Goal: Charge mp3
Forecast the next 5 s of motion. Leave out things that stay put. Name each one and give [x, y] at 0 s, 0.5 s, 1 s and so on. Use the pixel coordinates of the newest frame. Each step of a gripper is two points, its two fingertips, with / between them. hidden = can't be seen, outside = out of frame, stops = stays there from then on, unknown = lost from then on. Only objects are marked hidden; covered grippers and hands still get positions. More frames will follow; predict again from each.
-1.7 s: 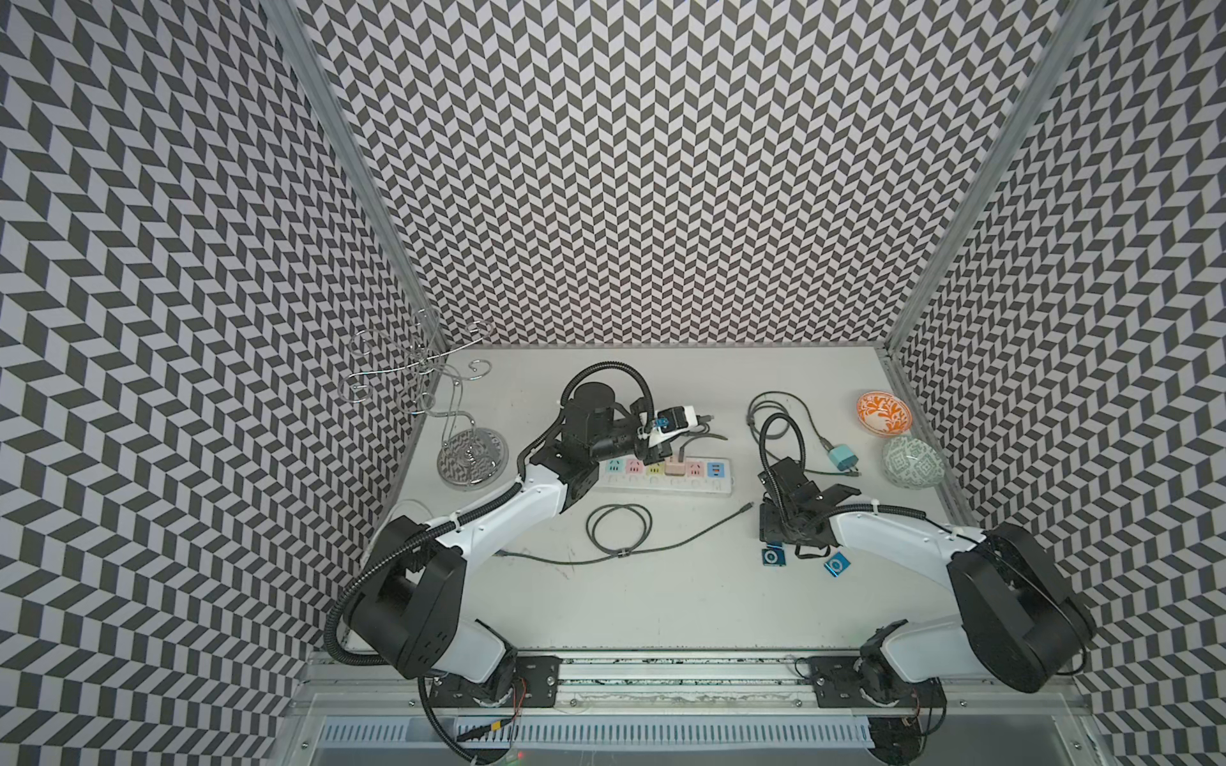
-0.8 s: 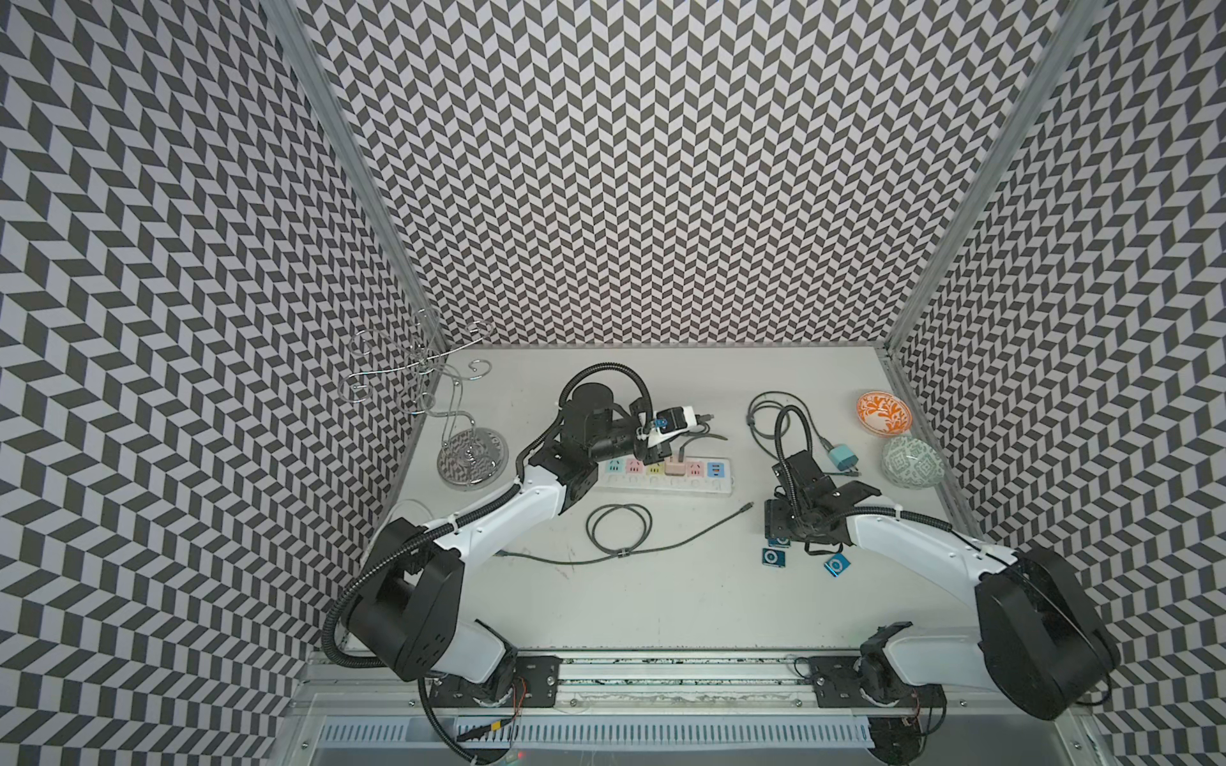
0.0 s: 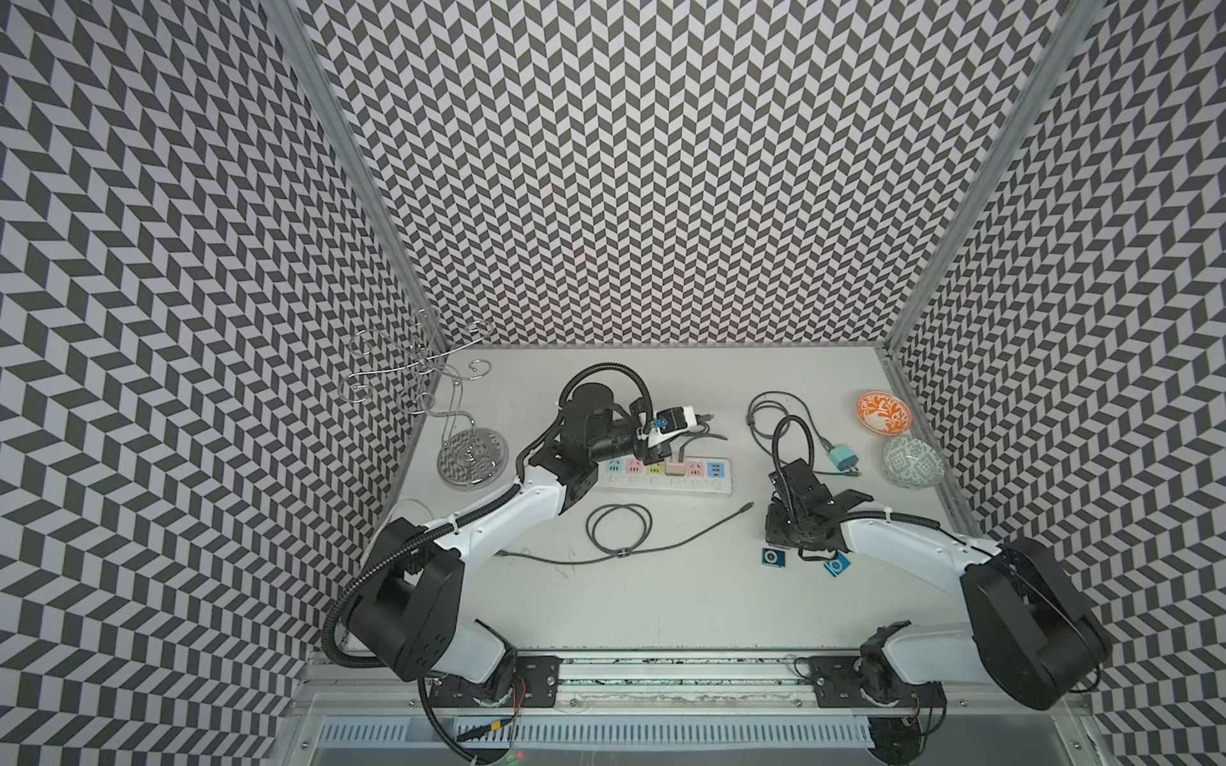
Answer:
robot's right gripper: [767, 529]/[790, 533] [764, 529]/[793, 535] [766, 534]/[791, 539] [764, 525]/[784, 531] [777, 496]/[793, 507] [765, 474]/[804, 503] [773, 469]/[815, 447] [779, 493]/[801, 459] [776, 511]/[795, 479] [778, 509]/[794, 481] [779, 507]/[789, 491]

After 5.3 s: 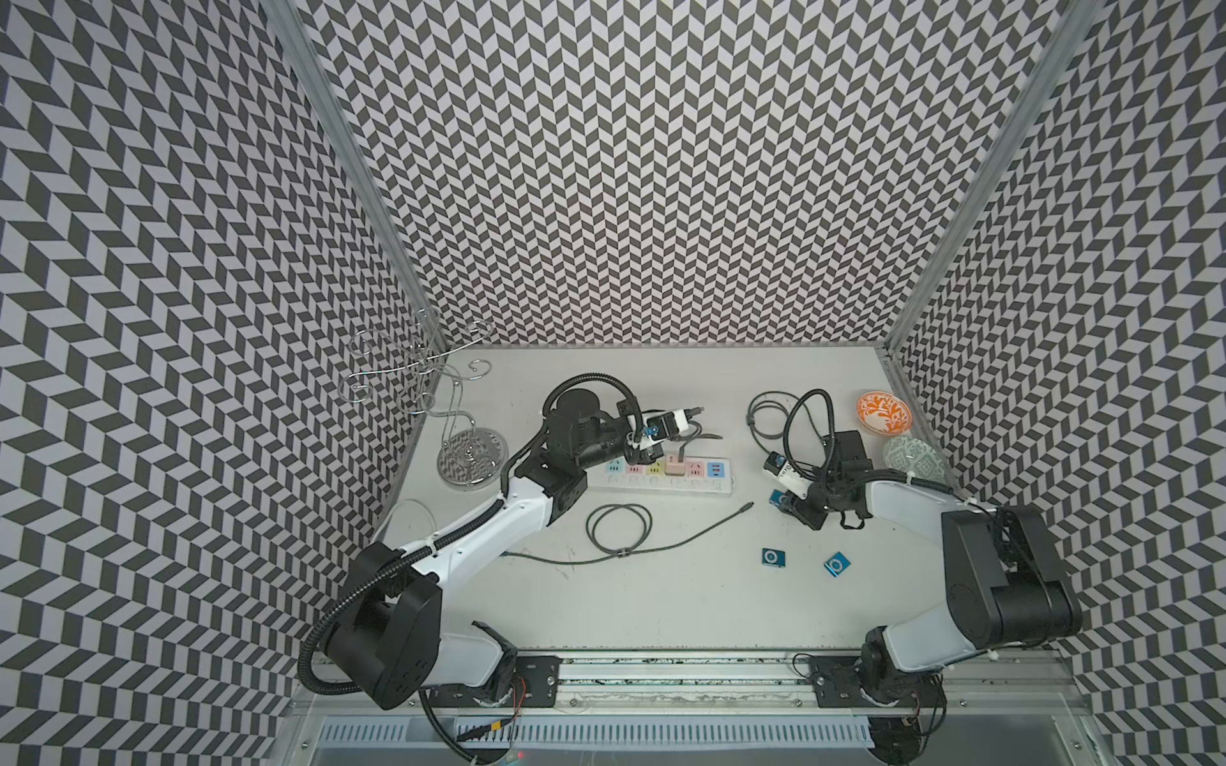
blue mp3 player: [780, 500] [781, 489] [778, 450] [762, 424] [758, 420] stops
robot's left gripper: [689, 412]/[690, 415] [689, 412]/[690, 415] [693, 417]/[694, 420] [715, 424]/[716, 427] [725, 421]/[727, 424] [730, 426]/[732, 429] [733, 426]/[734, 429] [734, 426]/[735, 429] [735, 425]/[736, 427] [742, 419]/[744, 421] [740, 414]/[741, 417]
robot's right gripper: [780, 509]/[787, 496] [778, 501]/[784, 491] [780, 456]/[789, 449] [757, 439]/[767, 432] [755, 434]/[766, 427] [754, 430]/[764, 422] stops

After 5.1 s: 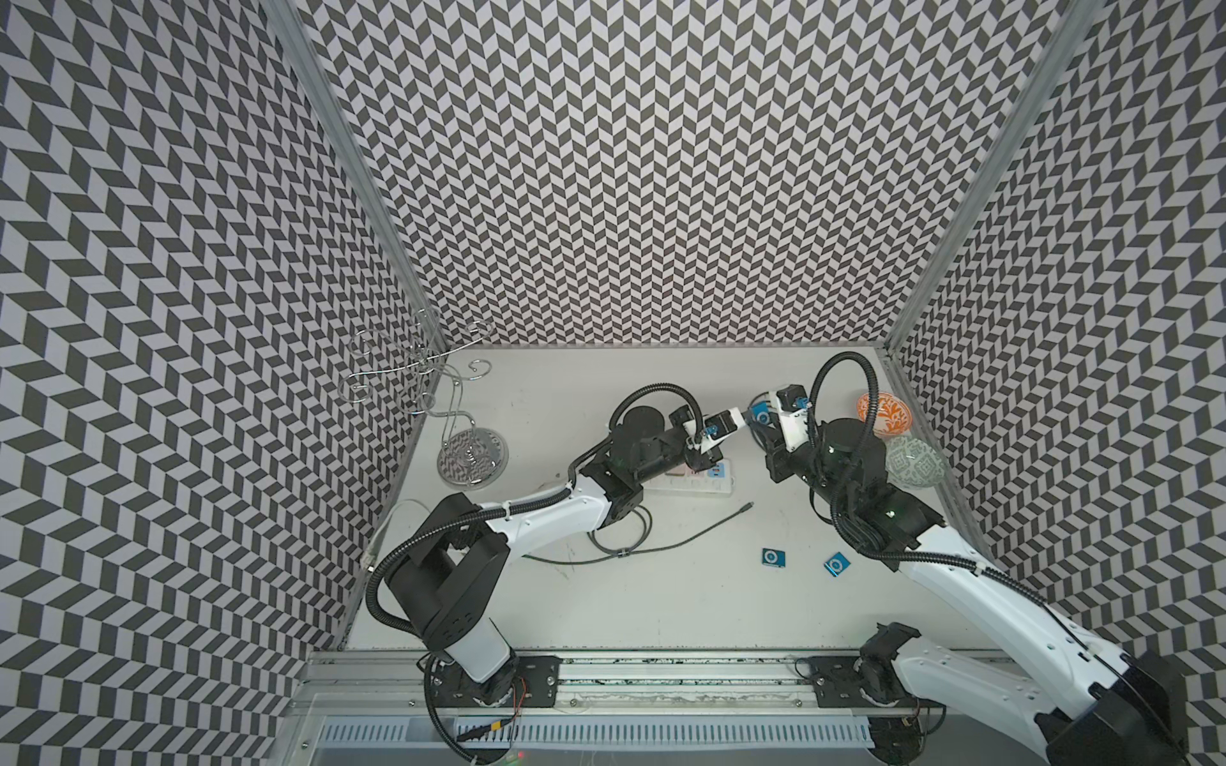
blue mp3 player: [759, 410] [749, 389] [728, 362] [733, 369] hidden hidden [718, 419] stops
grey cable of pink charger: [709, 435] [703, 425] [697, 411] [697, 409] [695, 413] stops
robot's left gripper: [740, 414]/[741, 417] [730, 390]/[732, 393] [695, 352]/[714, 376] [637, 359]/[661, 382] [620, 382]/[645, 404] [620, 387]/[645, 408] stops
robot's right gripper: [751, 425]/[763, 418] [741, 400]/[754, 395] [712, 377]/[724, 372] [743, 364]/[754, 362] [727, 412]/[737, 409] [719, 423]/[736, 418] [718, 395]/[751, 385] [816, 409]/[855, 406] [822, 430]/[859, 427] [818, 449]/[852, 447] [805, 464]/[834, 462]

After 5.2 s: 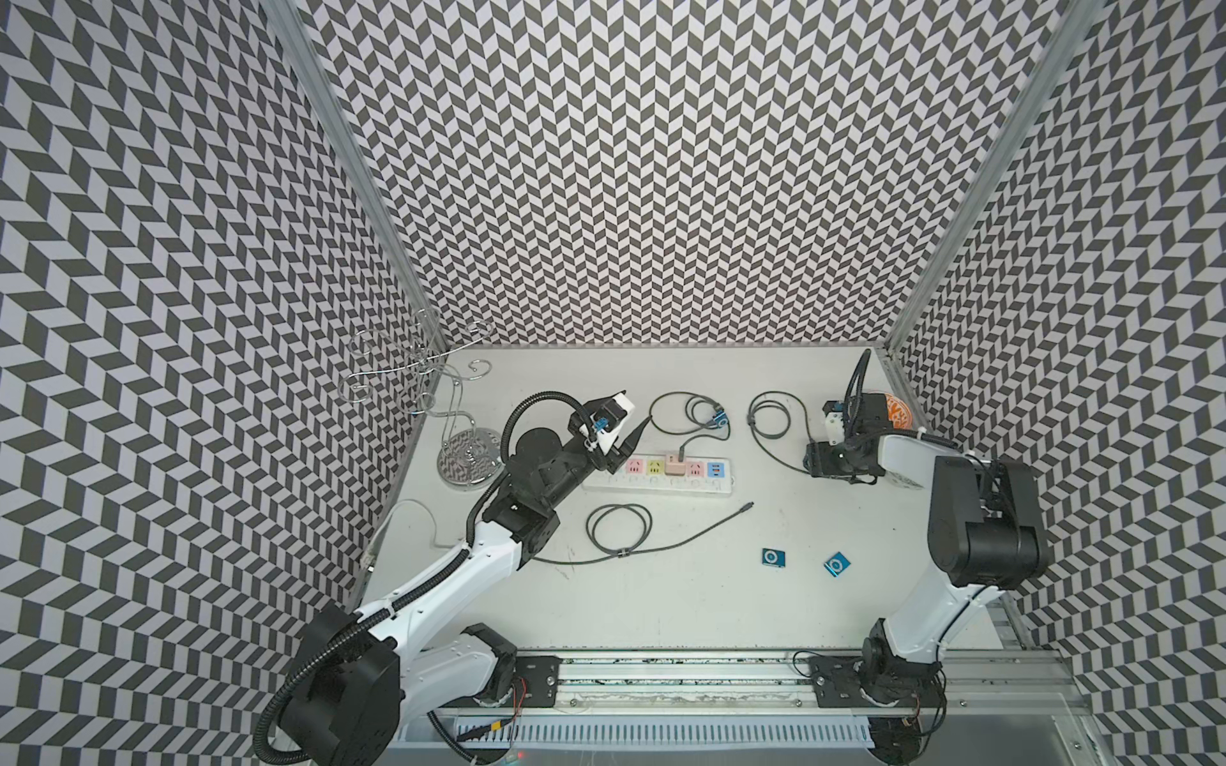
teal charger plug: hidden hidden [814, 396] [779, 384] [772, 391] stops
grey cable of teal charger: [787, 427] [786, 423] [786, 418] [741, 407] [732, 408] [732, 416] stops
robot's left gripper: [625, 393]/[649, 415] [625, 393]/[649, 416] [636, 392]/[658, 415] [672, 349]/[694, 375] [725, 361]/[742, 387] [752, 369]/[765, 397] [758, 377]/[770, 403] [759, 388]/[770, 414] [761, 397]/[770, 420] [770, 407]/[776, 424] [769, 395]/[775, 409]
robot's right gripper: [805, 463]/[835, 462] [815, 462]/[833, 462] [812, 415]/[829, 412] [763, 384]/[779, 371] [758, 397]/[775, 381] [753, 408]/[771, 391] [756, 417]/[775, 400] [766, 413]/[786, 396] [763, 416]/[782, 399] [754, 423]/[771, 404] [750, 424]/[792, 388]

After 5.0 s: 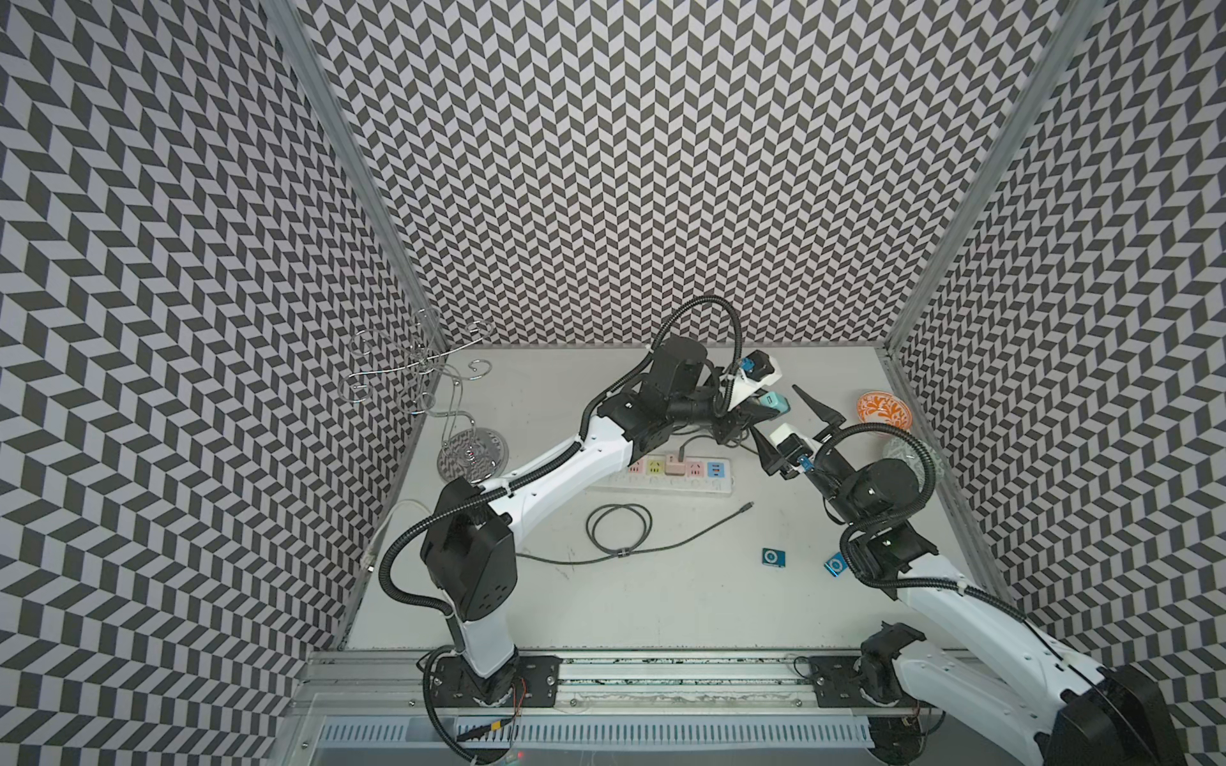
teal charger plug: [774, 400] [713, 295] [658, 254] hidden hidden hidden [634, 463] stops
grey cable of teal charger: [730, 421] [682, 360] [614, 342] [602, 374] [607, 410] [625, 419] stops
robot's left gripper: [769, 395]/[775, 409] [707, 287]/[716, 298] [655, 235]/[666, 246] [629, 357]/[634, 370] [638, 401]/[640, 415] [635, 439]/[636, 452] [632, 453]/[632, 465] stops
robot's right gripper: [750, 424]/[792, 388] [771, 424]/[823, 398] [768, 436]/[816, 412] [762, 433]/[809, 407] [758, 442]/[802, 414] stops

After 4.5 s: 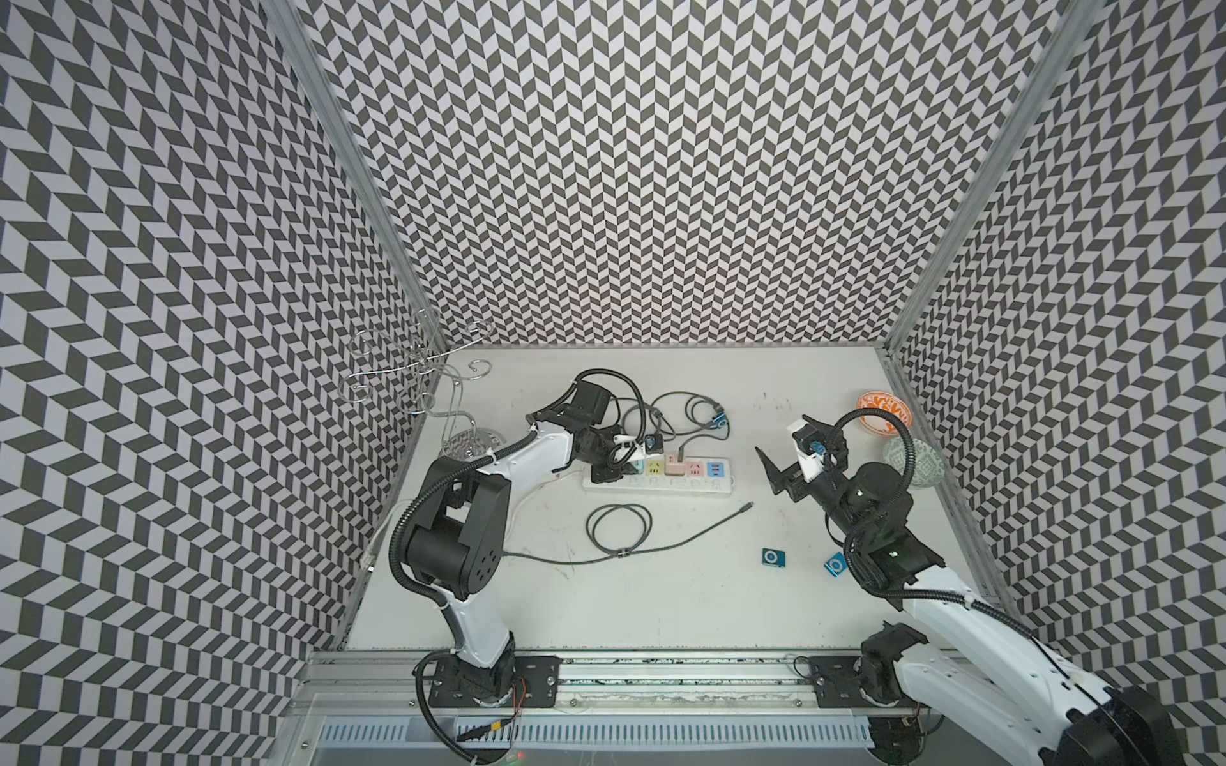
white power strip: [657, 473] [659, 471] [662, 469] [665, 465] [665, 465] [665, 465] [665, 465] [666, 459] [673, 455] stops
pink charger plug: [674, 467] [676, 466] [680, 463] [682, 460] [682, 460] [682, 460] [682, 460] [683, 453] [690, 449] stops
robot's left gripper: [635, 460]/[635, 473] [637, 461]/[637, 473] [639, 459]/[639, 470] [645, 452]/[645, 464] [643, 443]/[644, 459] [642, 421]/[645, 460] [639, 432]/[640, 455] [644, 442]/[644, 453] [650, 437]/[651, 447] [651, 440]/[653, 450] [656, 450]/[659, 460]
robot's right gripper: [757, 448]/[800, 419] [756, 448]/[800, 420] [754, 451]/[796, 423] [749, 447]/[790, 418] [746, 449]/[785, 418] [744, 450]/[782, 418] [742, 454]/[780, 421] stops

